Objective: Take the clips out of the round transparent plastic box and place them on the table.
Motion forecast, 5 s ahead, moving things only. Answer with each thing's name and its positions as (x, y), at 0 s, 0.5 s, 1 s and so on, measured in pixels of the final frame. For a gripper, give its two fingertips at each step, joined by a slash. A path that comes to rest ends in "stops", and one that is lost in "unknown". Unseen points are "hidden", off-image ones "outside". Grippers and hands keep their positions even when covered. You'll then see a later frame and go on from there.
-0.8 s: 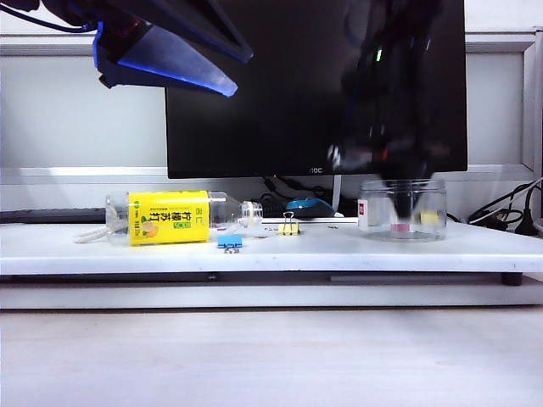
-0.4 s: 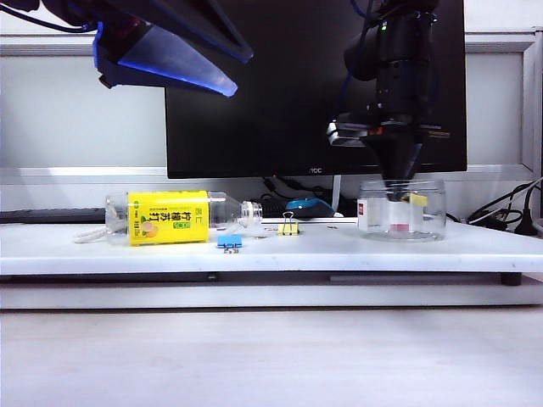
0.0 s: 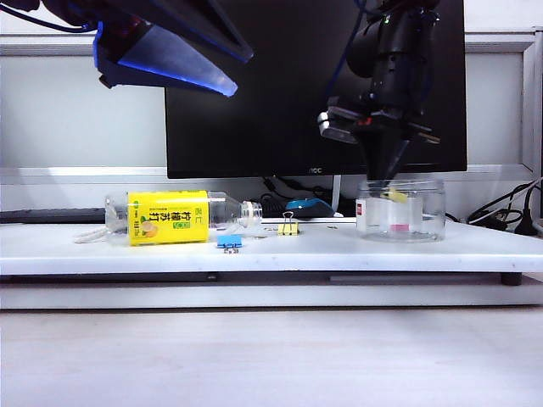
yellow binder clip: (395, 196) (390, 173) (388, 167) (363, 167) (325, 176) (312, 216) (320, 224) stops
robot's left gripper: (234, 89)/(245, 61) (234, 89)/(245, 61) (234, 89)/(245, 61) (234, 89)/(245, 61) (236, 87)/(248, 58) (239, 106)/(251, 79) (240, 105)/(251, 78) (239, 107)/(250, 80) (228, 6)/outside outside outside
robot's right gripper: (373, 197)/(375, 197) (368, 170)/(370, 170) (368, 166)/(369, 167) (337, 151)/(339, 152) (309, 173)/(310, 173) (302, 206)/(303, 206) (303, 211)/(308, 211) (299, 208)/(312, 209) (308, 33)/(321, 37) outside outside

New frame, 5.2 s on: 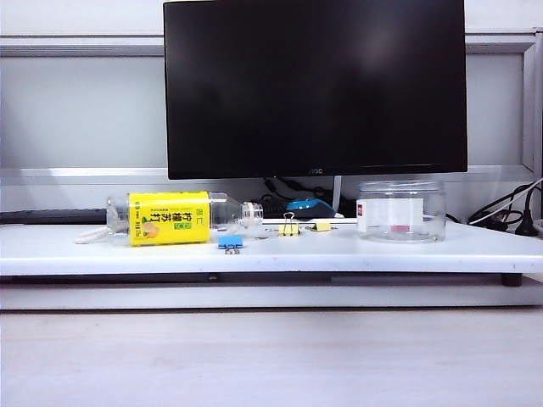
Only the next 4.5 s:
robot's left gripper: outside outside outside (30, 3)/(33, 1) (43, 96)/(44, 96) (34, 172)/(35, 172) (34, 173)/(35, 173) (18, 162)/(19, 162) outside outside
robot's right gripper: outside outside outside outside (502, 90)/(504, 90) (525, 168)/(527, 168) (539, 224)/(541, 224) (538, 224)/(540, 224) outside outside

